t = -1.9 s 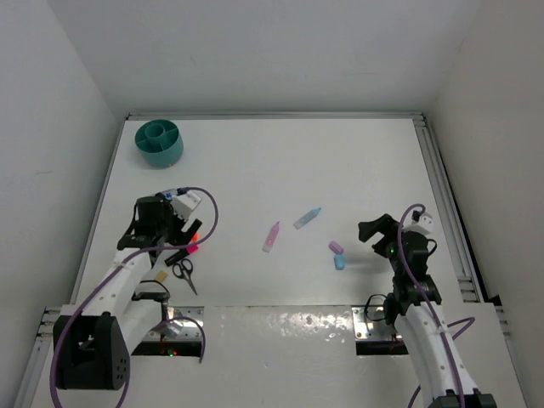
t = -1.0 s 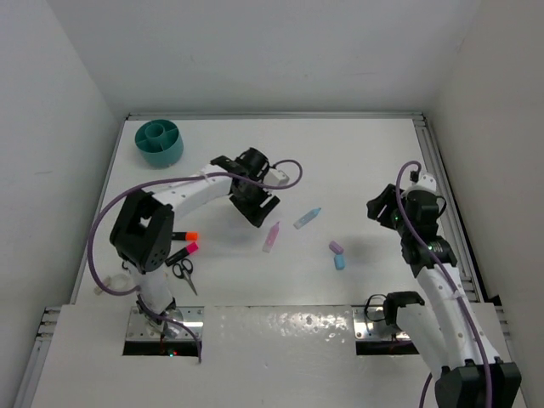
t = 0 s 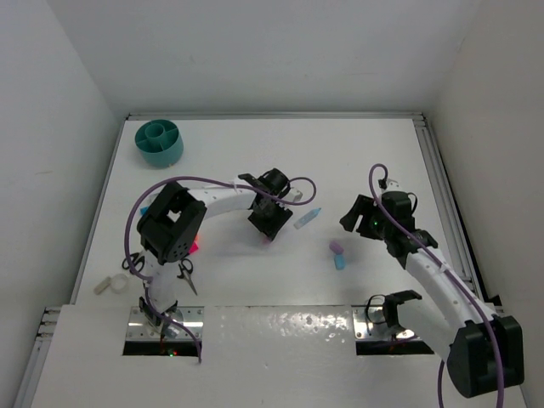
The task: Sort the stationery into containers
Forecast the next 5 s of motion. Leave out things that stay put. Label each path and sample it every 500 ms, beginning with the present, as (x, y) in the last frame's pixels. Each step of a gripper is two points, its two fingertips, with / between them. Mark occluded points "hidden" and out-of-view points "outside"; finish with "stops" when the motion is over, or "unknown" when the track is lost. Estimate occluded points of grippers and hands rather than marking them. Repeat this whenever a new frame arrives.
pink highlighter body: (270, 234) (261, 225) (253, 215) (250, 212) (250, 212) (250, 211) (249, 211) (249, 210) (249, 202) (250, 195) (253, 193)
purple highlighter cap: (336, 247) (336, 247) (336, 247) (337, 248) (338, 249) (339, 247) (339, 244) (339, 241) (338, 240) (337, 237) (335, 231)
robot's left gripper: (264, 231)/(272, 238) (269, 235)/(271, 238) (247, 212)/(249, 215) (246, 213)/(248, 216) (247, 209)/(249, 213) (246, 210)/(248, 213) (246, 209)/(248, 213) (245, 209)/(247, 212) (244, 203)/(247, 207) (245, 190)/(247, 194) (244, 187)/(247, 190)
robot's right gripper: (342, 220)/(359, 224) (339, 230)/(355, 234) (334, 223)/(350, 232) (339, 217)/(344, 235) (332, 225)/(335, 240) (332, 232)/(336, 248) (335, 236)/(337, 249) (344, 226)/(347, 239) (334, 224)/(350, 236) (334, 237)/(350, 241) (339, 236)/(343, 237)

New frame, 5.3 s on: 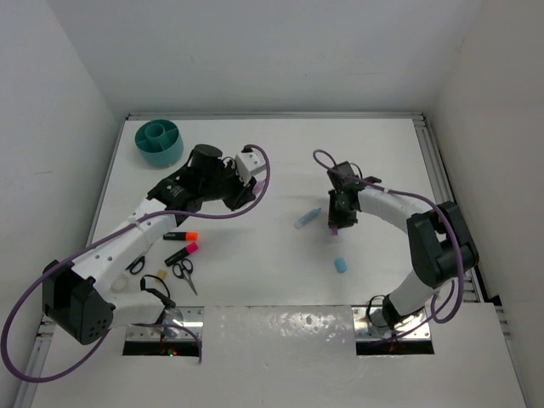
pink highlighter body: (255, 191) (275, 190) (277, 182) (278, 175) (276, 176) (275, 175) (274, 173) (273, 172) (272, 171) (275, 173) (274, 176)
purple highlighter cap: (334, 228) (305, 127) (294, 133) (284, 139) (283, 139) (281, 139) (278, 140) (274, 144) (274, 149) (276, 152) (278, 156)
robot's left gripper: (251, 190)/(254, 194) (277, 182)/(278, 185) (280, 167)/(280, 171) (277, 175)/(277, 178) (276, 173)/(276, 177) (275, 173)/(275, 177) (273, 170)/(274, 173) (273, 169)/(274, 173) (270, 169)/(270, 172) (274, 169)/(275, 172) (270, 169)/(270, 172)
robot's right gripper: (332, 225)/(337, 225) (300, 106)/(304, 103) (282, 124)/(283, 119) (280, 135)/(281, 131) (279, 138)/(279, 133) (276, 137)/(277, 133) (274, 136)/(274, 132) (270, 141)/(270, 137) (272, 145)/(272, 141) (272, 152)/(272, 148) (280, 159)/(281, 155)

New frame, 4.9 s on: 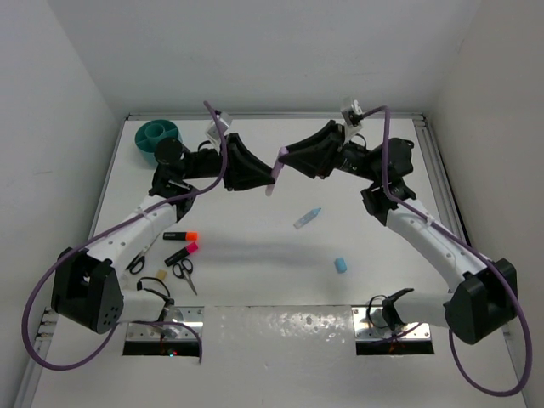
pink highlighter body: (275, 177) (272, 174) (275, 179) (272, 199) (261, 254) (248, 255) (242, 254) (242, 254) (242, 254) hidden hidden
purple highlighter cap: (281, 156) (270, 154) (263, 159) (264, 181) (265, 239) (218, 288) (192, 312) stops
robot's left gripper: (273, 171)/(273, 174) (269, 168)/(269, 171) (270, 172)/(270, 175) (270, 173)/(270, 176) (264, 159)/(264, 159) (238, 166)/(241, 169) (202, 231)/(204, 247) (204, 254)/(201, 285) (209, 278)/(202, 307) (200, 268)/(202, 298) (184, 197)/(208, 220)
robot's right gripper: (279, 157)/(280, 153) (269, 158)/(270, 154) (263, 163)/(264, 160) (264, 165)/(265, 161) (264, 188)/(264, 188) (280, 208)/(286, 204) (279, 228)/(288, 223) (283, 229)/(293, 224) (281, 242)/(292, 236) (295, 245)/(306, 241) (251, 256)/(258, 247)

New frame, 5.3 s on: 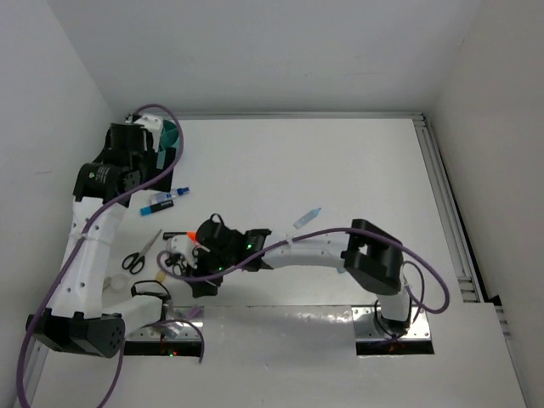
robot's left gripper: (125, 173)/(162, 179) (109, 175)/(148, 178) (107, 176)/(146, 178) (106, 175)/(146, 177) (106, 172)/(146, 174) (105, 169)/(145, 172) (98, 167)/(139, 168) (101, 166)/(141, 167) (112, 164)/(151, 168) stops
robot's right gripper: (195, 292)/(196, 278) (188, 310)/(187, 299) (191, 311)/(190, 304) (191, 308)/(190, 305) (191, 313)/(190, 304) (189, 312)/(189, 299) (196, 309)/(196, 299) (201, 297)/(201, 297) (225, 280)/(225, 280) stops

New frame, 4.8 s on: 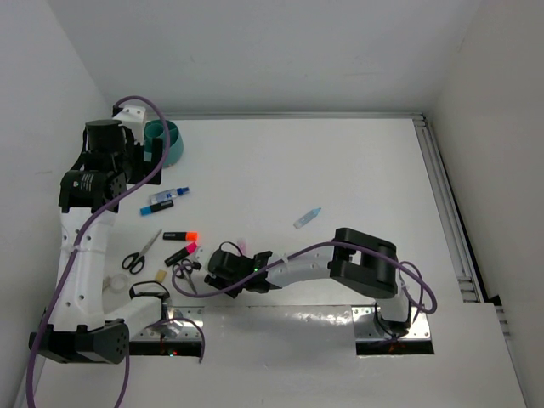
pink highlighter body: (242, 254) hidden (242, 254) (242, 254) hidden hidden (253, 209) (253, 212) (254, 203) (257, 186) (259, 183)
purple highlighter cap: hidden hidden (299, 259) (321, 255) (320, 256) (312, 234) (304, 208) (295, 215) (291, 222) (289, 217) (285, 208)
robot's left gripper: (112, 164)/(151, 168) (150, 168)/(176, 188) (233, 211)/(216, 236) (253, 236)/(233, 251) (251, 248)/(236, 256) (247, 245)/(244, 247) (251, 208)/(250, 212) (244, 217)/(244, 222) (246, 204)/(246, 209) (258, 176)/(258, 180) (254, 177)/(254, 180)
robot's right gripper: (225, 286)/(228, 279) (243, 283)/(245, 279) (298, 262)/(301, 260) (320, 258)/(323, 256) (318, 260)/(321, 258) (316, 247)/(319, 245) (301, 210)/(304, 207) (290, 211)/(292, 208) (298, 217)/(300, 215) (281, 214)/(283, 213) (283, 208)/(285, 208)

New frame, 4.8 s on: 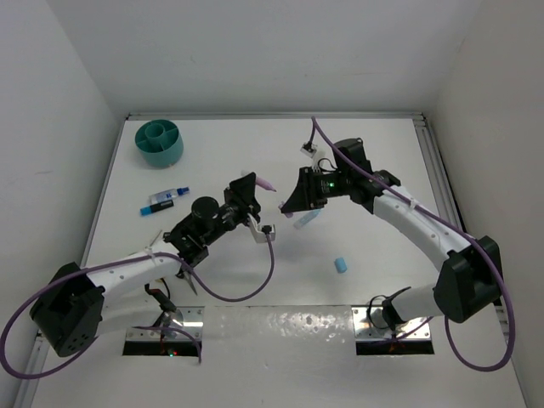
purple highlighter cap: (286, 210) (284, 206) (282, 203) (280, 201) (278, 199) (277, 196) (276, 196) (275, 195) (278, 198) (280, 200) (281, 202)
robot's left gripper: (255, 175)/(255, 178) (256, 177)/(256, 180) (257, 179)/(257, 182) (259, 179)/(258, 182) (259, 178)/(258, 180) (256, 177)/(256, 179) (255, 177)/(255, 178) (254, 177)/(254, 179) (257, 181)/(256, 183) (258, 182)/(258, 183) (263, 187)/(262, 189)
robot's right gripper: (283, 209)/(285, 209) (283, 206)/(285, 206) (279, 200)/(281, 199) (278, 199)/(280, 199) (276, 197)/(277, 198) (274, 194)/(275, 195) (274, 192)/(275, 193) (273, 192)/(274, 193) (275, 195)/(276, 196) (276, 195)/(277, 196) (279, 202)/(280, 203)

